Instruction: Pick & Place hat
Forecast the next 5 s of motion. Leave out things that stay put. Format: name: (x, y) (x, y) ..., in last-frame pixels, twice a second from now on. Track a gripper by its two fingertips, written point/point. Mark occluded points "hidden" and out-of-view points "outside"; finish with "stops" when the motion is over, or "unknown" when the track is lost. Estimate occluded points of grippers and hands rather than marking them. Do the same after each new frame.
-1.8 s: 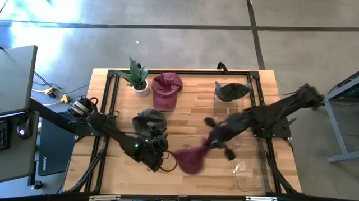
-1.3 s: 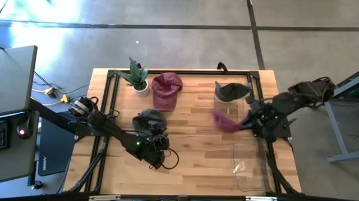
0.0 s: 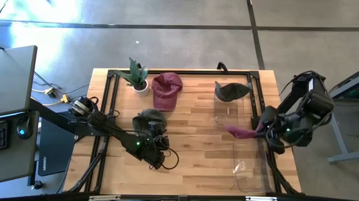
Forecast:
maroon baseball cap: (244, 132) (249, 148) (248, 149) (247, 150) (247, 150) (248, 150) (248, 150) stops
robot's left gripper: (167, 130)/(168, 136) (167, 130)/(168, 136) (167, 131)/(167, 137) (167, 131)/(168, 137) (167, 131)/(168, 137) (168, 130)/(168, 136) (168, 131)/(169, 137) (168, 130)/(169, 136) (160, 127)/(161, 133) (145, 123)/(146, 129) (149, 114)/(149, 119)
robot's right gripper: (254, 134)/(254, 133) (254, 138)/(255, 137) (251, 137)/(251, 137) (252, 145)/(252, 144) (251, 142)/(251, 138) (252, 138)/(253, 132) (251, 144)/(252, 140) (247, 128)/(247, 127) (216, 148)/(215, 148) (206, 150)/(205, 144) (204, 152)/(203, 145)

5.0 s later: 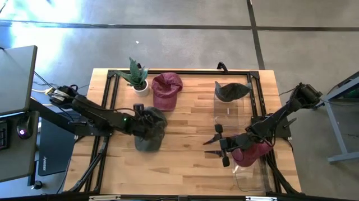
dark gray baseball cap: (149, 129) (149, 126) (149, 127) (149, 126) (148, 126) (150, 126) (163, 107) (177, 124) (184, 143) (185, 142) (187, 141)
robot's left gripper: (149, 114)/(149, 119) (150, 111)/(150, 114) (152, 114)/(152, 114) (151, 112)/(151, 118) (150, 111)/(150, 118) (152, 113)/(152, 113) (162, 100)/(162, 100) (172, 150)/(172, 150) (174, 155)/(172, 160) (167, 143)/(166, 152) (167, 132)/(170, 140)
robot's right gripper: (204, 152)/(203, 145) (205, 153)/(204, 147) (205, 153)/(204, 147) (206, 153)/(204, 147) (206, 153)/(204, 147) (206, 153)/(204, 147) (206, 152)/(205, 147) (206, 153)/(205, 147) (205, 151)/(204, 145) (194, 160)/(193, 154) (184, 151)/(184, 150)

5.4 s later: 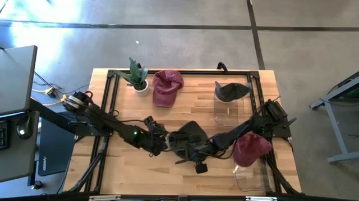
dark gray baseball cap: (188, 140) (187, 140) (188, 141) (187, 135) (187, 133) (187, 138) (188, 142) (188, 145) (186, 148) stops
robot's left gripper: (164, 126)/(168, 133) (176, 149)/(174, 157) (177, 151)/(175, 159) (175, 156)/(172, 164) (178, 142)/(176, 149) (179, 146)/(179, 147) (178, 156)/(178, 156) (174, 159)/(174, 160) (172, 158)/(172, 158) (172, 152)/(170, 157) (178, 160)/(175, 165)
robot's right gripper: (189, 157)/(189, 157) (187, 147)/(187, 147) (181, 138)/(181, 138) (182, 130)/(182, 130) (187, 140)/(187, 140) (188, 143)/(188, 143) (180, 136)/(180, 136) (181, 133)/(181, 133) (184, 156)/(184, 156) (185, 154)/(185, 154) (183, 150)/(183, 150)

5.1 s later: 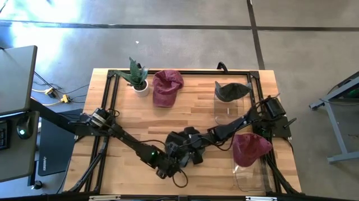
dark gray baseball cap: (185, 148) (183, 147) (183, 148) (182, 148) (181, 145) (182, 137) (182, 130) (178, 130) (177, 131) (178, 134) (179, 137)
robot's left gripper: (178, 158)/(176, 163) (179, 164)/(179, 164) (178, 167)/(178, 167) (174, 170)/(174, 170) (166, 170)/(166, 170) (162, 146)/(162, 146) (170, 141)/(170, 141) (172, 148)/(172, 148) (161, 138)/(161, 138) (171, 146)/(171, 147) (174, 146)/(174, 147)
robot's right gripper: (181, 149)/(181, 149) (181, 143)/(181, 143) (182, 144)/(182, 144) (177, 151)/(177, 151) (181, 137)/(181, 137) (185, 151)/(184, 150) (194, 139)/(194, 139) (192, 137)/(192, 137) (181, 153)/(180, 146) (179, 146)/(179, 146) (184, 156)/(184, 156)

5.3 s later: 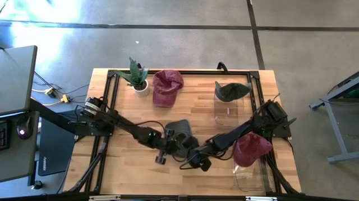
dark gray baseball cap: (180, 138) (178, 142) (178, 143) (178, 145) (179, 146) (179, 147) (178, 143) (179, 141) (181, 142) stops
robot's left gripper: (171, 150)/(171, 150) (169, 148)/(169, 148) (180, 149)/(180, 150) (180, 160)/(180, 160) (184, 156)/(184, 156) (183, 150)/(183, 150) (175, 142)/(175, 142) (173, 142)/(173, 142) (170, 155)/(170, 155) (180, 158)/(176, 163) (178, 150)/(176, 153)
robot's right gripper: (187, 157)/(187, 157) (186, 160)/(186, 160) (186, 160)/(185, 160) (186, 161)/(186, 161) (186, 163)/(186, 163) (189, 163)/(189, 163) (189, 159)/(189, 158) (193, 157)/(191, 151) (192, 143)/(192, 143) stops

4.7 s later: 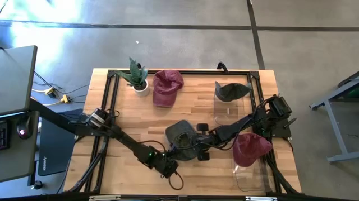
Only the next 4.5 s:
dark gray baseball cap: (182, 141) (180, 138) (176, 137) (174, 137) (172, 136) (172, 139) (172, 140) (172, 141) (172, 141) (176, 144)
robot's left gripper: (181, 151)/(176, 158) (174, 148)/(173, 149) (170, 149)/(170, 149) (171, 149)/(171, 150) (169, 152)/(169, 152) (168, 152)/(168, 152) (166, 151)/(165, 155) (155, 141)/(154, 145) (155, 131)/(155, 136) (151, 129)/(151, 133)
robot's right gripper: (195, 143)/(195, 143) (197, 144)/(197, 144) (198, 142)/(198, 142) (184, 138)/(184, 138) (187, 128)/(187, 128) (188, 135)/(188, 134) (190, 157)/(187, 150) (186, 159)/(182, 152) (184, 155)/(182, 150) (185, 151)/(184, 149)

